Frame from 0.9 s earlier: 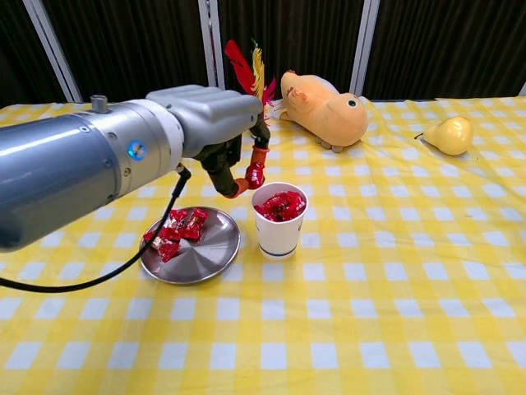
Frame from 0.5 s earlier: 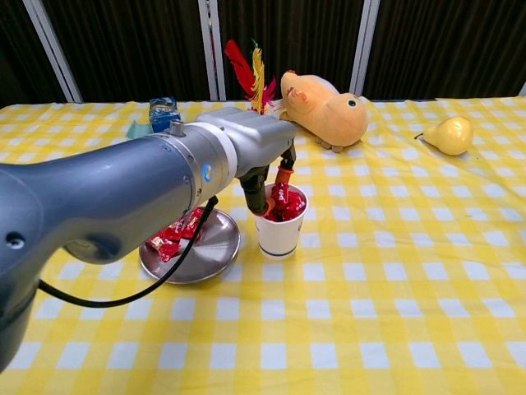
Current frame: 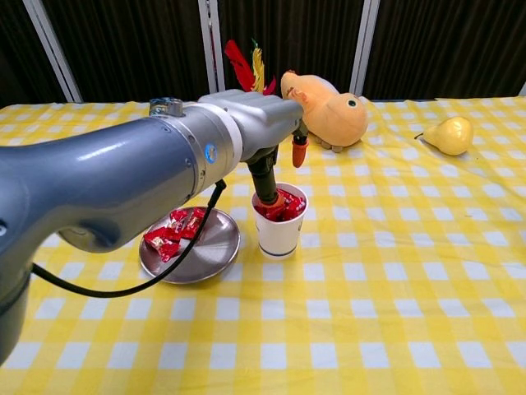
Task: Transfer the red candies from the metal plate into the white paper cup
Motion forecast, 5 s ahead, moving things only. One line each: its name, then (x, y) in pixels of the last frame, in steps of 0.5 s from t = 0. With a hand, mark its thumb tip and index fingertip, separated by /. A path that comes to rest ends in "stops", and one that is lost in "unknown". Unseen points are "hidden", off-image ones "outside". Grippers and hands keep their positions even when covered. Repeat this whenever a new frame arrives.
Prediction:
red wrapped candy: (163, 244) (163, 244) (163, 244) (166, 248) (176, 250) (185, 250) (195, 240) (212, 213) (261, 169) (285, 191) (294, 200)
round metal plate: (190, 245) (190, 245) (190, 245) (193, 242) (197, 238) stops
five-fingered robot hand: (282, 200)/(298, 165) (204, 199)/(220, 168) (154, 230)/(168, 205) (147, 253)/(160, 232) (160, 252)/(171, 233) (171, 253)/(181, 234) (188, 244)/(194, 235) (205, 218)/(210, 208) (251, 174)/(255, 163) (271, 199)/(279, 175) (272, 174)/(287, 131)

